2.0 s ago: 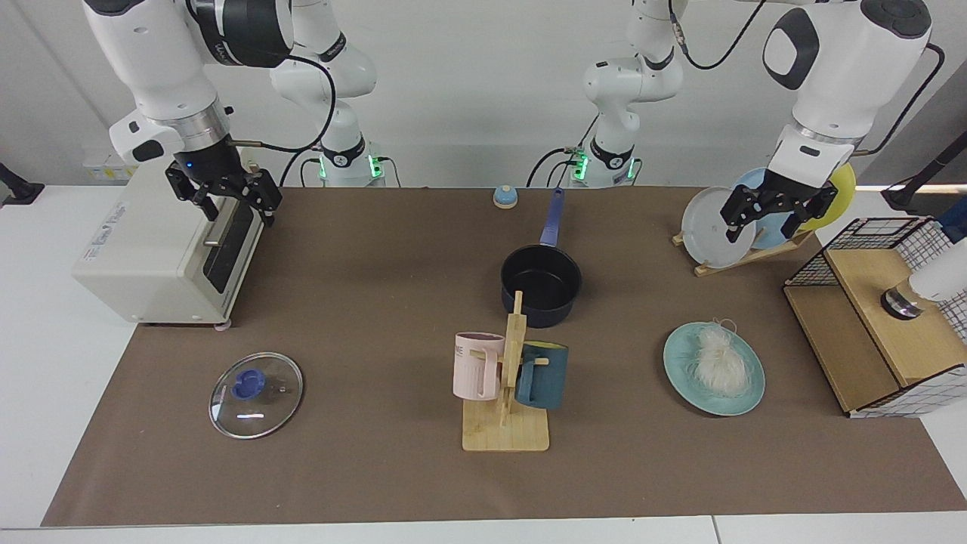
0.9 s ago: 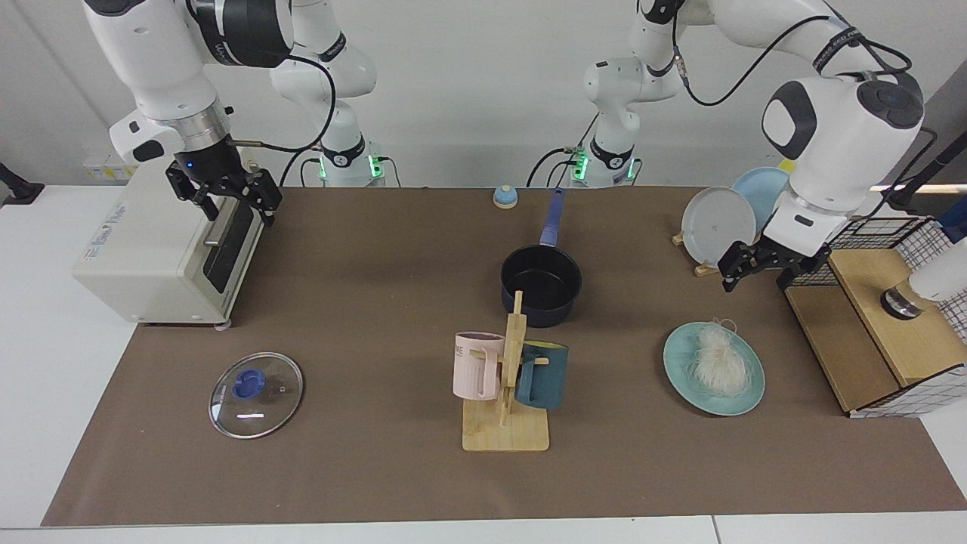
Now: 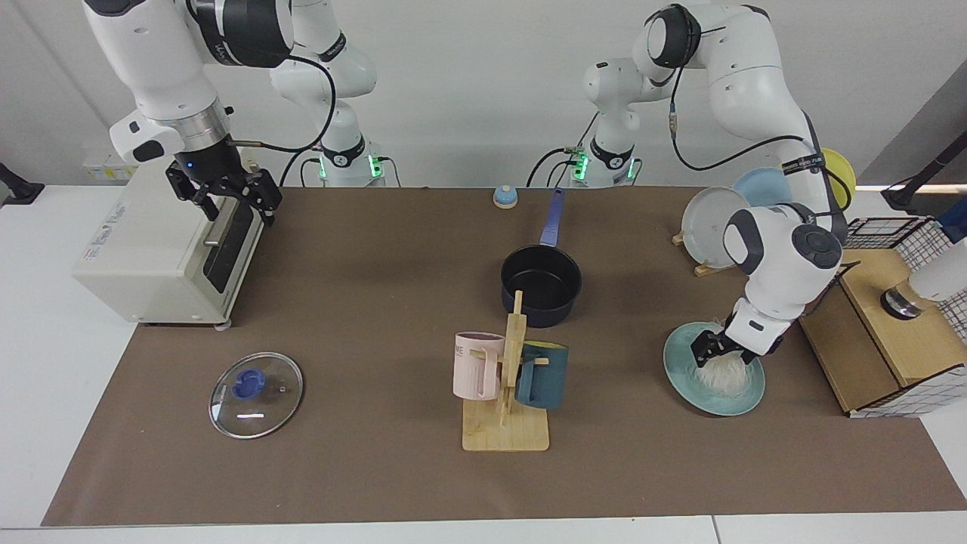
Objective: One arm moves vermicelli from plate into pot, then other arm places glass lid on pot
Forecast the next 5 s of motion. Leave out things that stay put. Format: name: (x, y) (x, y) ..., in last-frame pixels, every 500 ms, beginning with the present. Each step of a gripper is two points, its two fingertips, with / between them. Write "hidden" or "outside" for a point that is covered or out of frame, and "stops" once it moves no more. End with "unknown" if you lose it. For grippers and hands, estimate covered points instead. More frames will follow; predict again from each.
white vermicelli bundle: (722, 367) (725, 370) (728, 364) (703, 324) (629, 273) (564, 270) (539, 279) (546, 290) stops
robot's left gripper: (700, 364)/(741, 360) (695, 365)/(726, 362) (705, 365)/(721, 364) (709, 323)/(727, 322) (589, 255)/(607, 254) (532, 261)/(549, 260) (527, 279)/(543, 279) (534, 292)/(556, 291) (590, 275)/(635, 273) (681, 249)/(730, 246) (700, 235)/(750, 231)
robot's right gripper: (218, 218)/(269, 224) (218, 218)/(269, 224) (218, 218)/(269, 224) (218, 218)/(269, 224) (217, 218)/(269, 224) (216, 218)/(267, 224) (216, 218)/(267, 224) (214, 218)/(266, 224) (209, 251)/(263, 257) (200, 339)/(254, 343) (213, 383)/(263, 386)

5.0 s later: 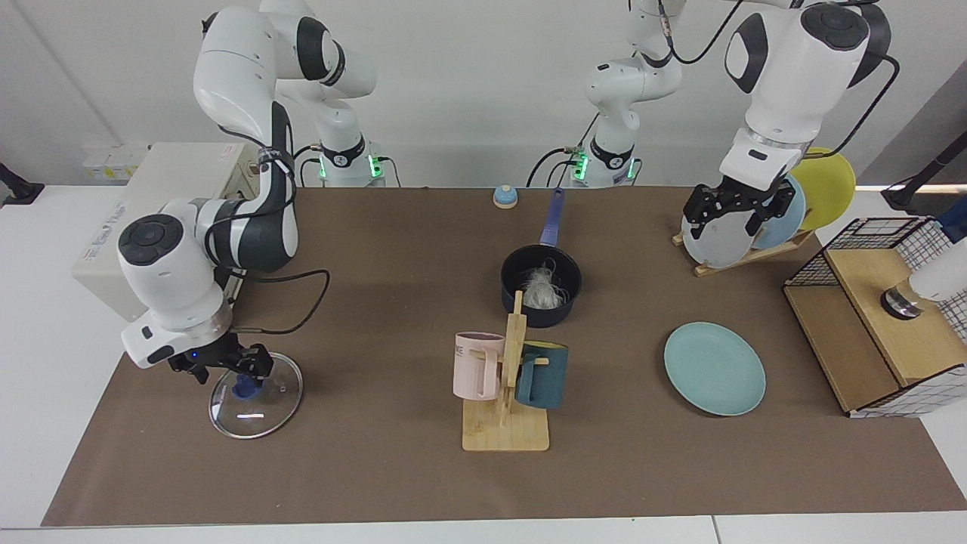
glass lid with blue knob: (255, 394) (255, 394) (255, 394) (253, 394) (258, 383) (273, 324) (328, 262) (405, 240) (458, 244) (496, 265) (526, 269)
robot's left gripper: (699, 235)/(749, 231) (696, 233)/(746, 231) (696, 232)/(747, 232) (700, 231)/(751, 233) (719, 233)/(771, 234) (705, 232)/(757, 235) stops
robot's right gripper: (211, 382)/(261, 385) (227, 381)/(274, 384) (223, 383)/(270, 386) (233, 387)/(263, 389) (240, 383)/(271, 384) (250, 321)/(283, 321) (305, 239)/(338, 242) (385, 224)/(417, 226) (440, 229)/(471, 231) (487, 254)/(516, 256) (516, 255)/(543, 256)

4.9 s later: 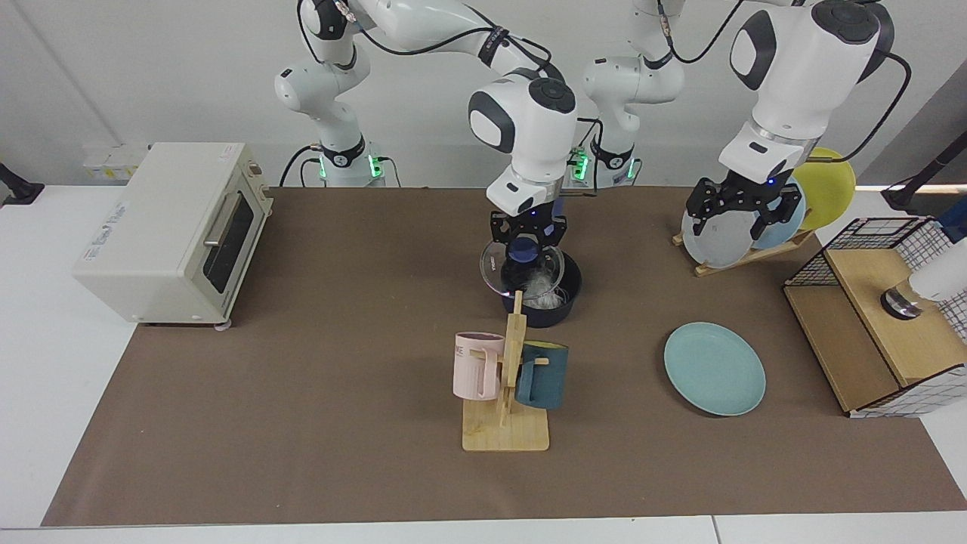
glass lid with blue knob: (523, 267) (535, 274) stops
robot's right gripper: (509, 254)/(537, 256) (524, 263)/(551, 264) (530, 268)/(557, 269) (532, 267)/(559, 268) (531, 267)/(557, 268) (517, 264)/(560, 266) (423, 239)/(475, 244) (328, 199)/(382, 206) (245, 211)/(297, 215) (228, 213)/(278, 219) (220, 222)/(270, 229)

